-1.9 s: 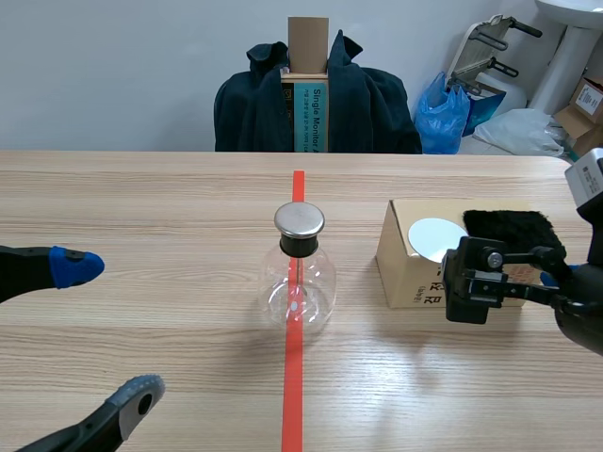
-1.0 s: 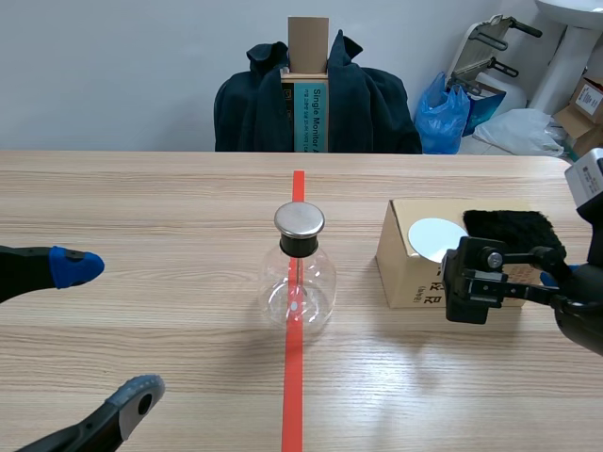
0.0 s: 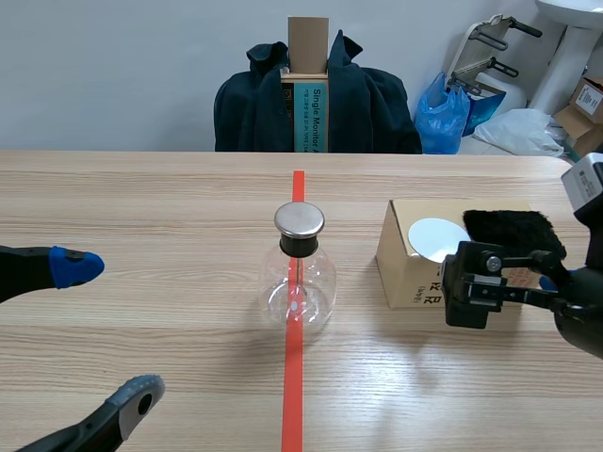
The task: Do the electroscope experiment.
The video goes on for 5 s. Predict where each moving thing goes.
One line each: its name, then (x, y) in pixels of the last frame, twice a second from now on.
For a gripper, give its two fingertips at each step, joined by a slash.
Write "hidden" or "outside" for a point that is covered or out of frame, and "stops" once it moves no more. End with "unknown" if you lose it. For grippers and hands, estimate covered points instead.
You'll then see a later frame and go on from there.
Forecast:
white plastic paddle with red-taped handle: (446, 252) (446, 252) (446, 252) (446, 252) (446, 252) (446, 252) (446, 252) (472, 212) (515, 146) (559, 79) (564, 52)
robot's left gripper: (98, 273)/(152, 371) (98, 273)/(152, 371) (98, 273)/(152, 371) (99, 279)/(153, 376) (100, 282)/(153, 379) (100, 282)/(153, 379) (100, 282)/(153, 379) (100, 282)/(153, 379) (104, 288)/(157, 373) (107, 283)/(107, 283) (211, 300)/(211, 300)
robot's right gripper: (452, 266)/(544, 280) (452, 266)/(544, 280) (479, 247)/(581, 201) (505, 291)/(549, 198) (456, 314)/(482, 243) (447, 315)/(474, 244) (450, 306)/(469, 255) (459, 280)/(459, 279) (505, 224)/(506, 223) (591, 109)/(592, 108) outside

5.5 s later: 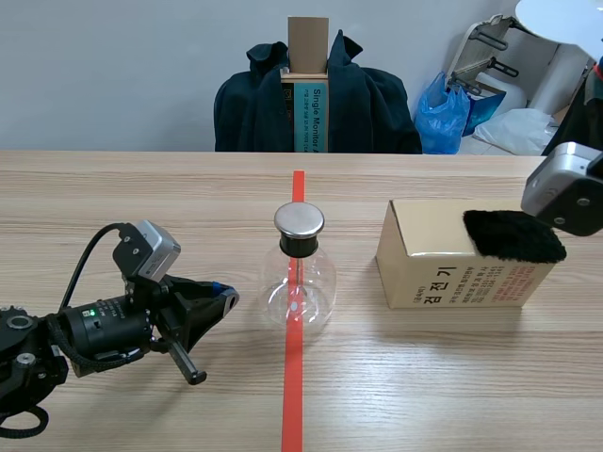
white plastic paddle with red-taped handle: (570, 25) (494, 0) (345, 125) (332, 174) (308, 212) (299, 222) (326, 211) (360, 198) (336, 206) (311, 215) (302, 219)
robot's right gripper: outside (521, 19)/(523, 17) (374, 148)/(375, 146) (364, 201)/(365, 200) (337, 235)/(337, 233) (332, 244)/(333, 242) (354, 231)/(355, 230) (384, 219)/(384, 218) (372, 220)/(373, 219) (345, 234)/(345, 233) (335, 240)/(335, 239)

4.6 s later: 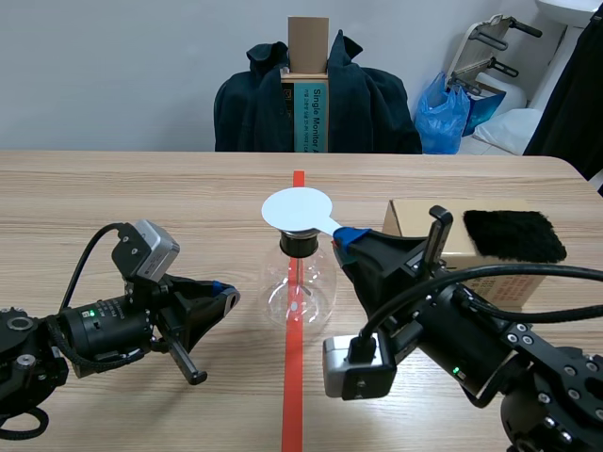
white plastic paddle with red-taped handle: (306, 217) (301, 219) (327, 206) (400, 178) (534, 33) hidden hidden hidden (539, 213) (526, 227) (504, 243)
robot's left gripper: (235, 295)/(235, 295) (235, 295)/(235, 295) (235, 295)/(235, 295) (235, 295)/(235, 295) (229, 301)/(229, 301) (150, 261)/(189, 341) (138, 264)/(183, 349) stops
robot's right gripper: (340, 237)/(340, 235) (335, 240)/(335, 239) (356, 227)/(356, 226) (422, 202)/(422, 201) (563, 65)/(565, 63) outside outside outside (573, 229)/(573, 227) (544, 249)/(545, 248) (521, 273)/(522, 272)

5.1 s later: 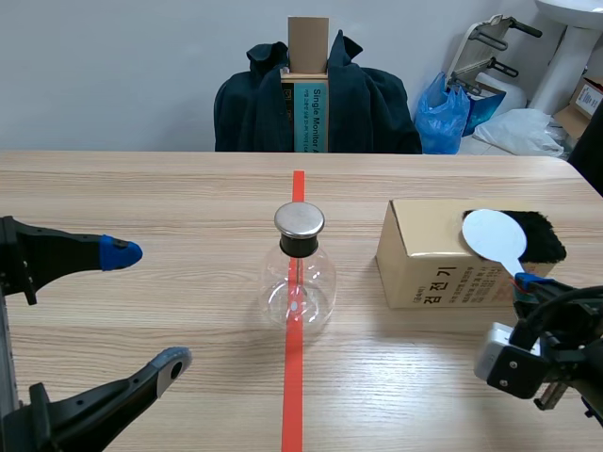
white plastic paddle with red-taped handle: (499, 246) (524, 244) (510, 244) (508, 244) (513, 244) (521, 241) (519, 240) (550, 204) (595, 95) hidden hidden
robot's left gripper: (137, 260)/(182, 344) (137, 260)/(182, 344) (137, 260)/(182, 344) (137, 260)/(183, 344) (139, 258)/(186, 341) (138, 259)/(186, 340) (138, 259)/(186, 340) (138, 259)/(186, 340) (138, 259)/(186, 340) (138, 259)/(186, 340) (146, 282)/(177, 339)
robot's right gripper: (518, 280)/(519, 279) (554, 276)/(555, 275) (527, 276)/(528, 275) (547, 279)/(548, 277) (536, 279)/(537, 277) (551, 274)/(552, 273) (536, 272)/(537, 271) (540, 268)/(541, 267) outside outside outside

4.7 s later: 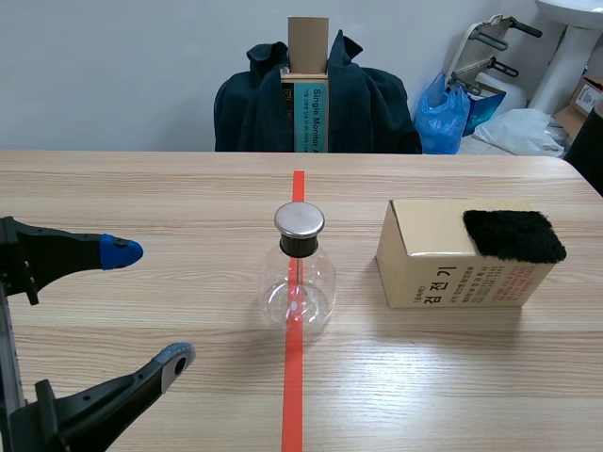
white plastic paddle with red-taped handle: hidden hidden hidden hidden hidden (367, 166) (372, 190) (334, 200) (303, 208) (308, 208) (350, 195)
robot's left gripper: (138, 259)/(186, 340) (171, 324)/(171, 324) (250, 306)/(250, 306) (243, 308)/(243, 308) (240, 304)/(240, 304) stops
robot's right gripper: outside outside outside outside (425, 60)/(426, 58) (388, 185)/(389, 183) (394, 211)/(395, 210) (367, 216)/(367, 215) (336, 231)/(336, 230) (338, 232)/(338, 231) (377, 216)/(377, 215)

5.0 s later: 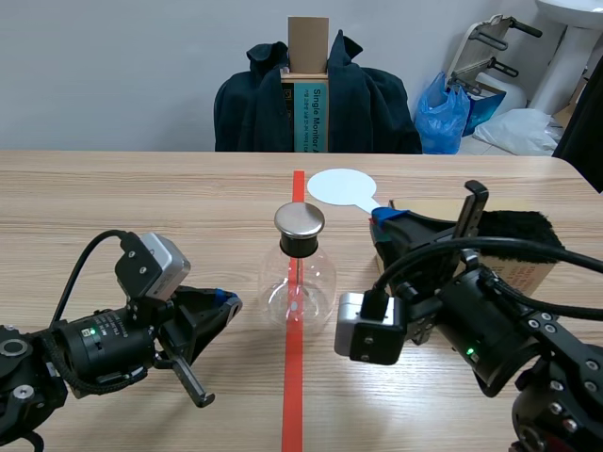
white plastic paddle with red-taped handle: (350, 195) (349, 201) (337, 207) (316, 214) (324, 210) (353, 200) (386, 188) (331, 209) (320, 213) (320, 212) (328, 208)
robot's left gripper: (237, 303)/(237, 303) (237, 299)/(237, 299) (237, 299)/(237, 299) (237, 299)/(237, 299) (237, 299)/(237, 299) (237, 299)/(237, 299) (237, 299)/(237, 299) (250, 297)/(250, 297) (250, 298)/(250, 298) (243, 305)/(243, 305) (243, 307)/(243, 307)
robot's right gripper: (377, 216)/(377, 215) (404, 216)/(404, 215) (366, 228)/(366, 227) (346, 238)/(347, 237) (352, 234)/(352, 233) (401, 212)/(401, 211) (409, 210)/(409, 209) (355, 233)/(356, 232) stops

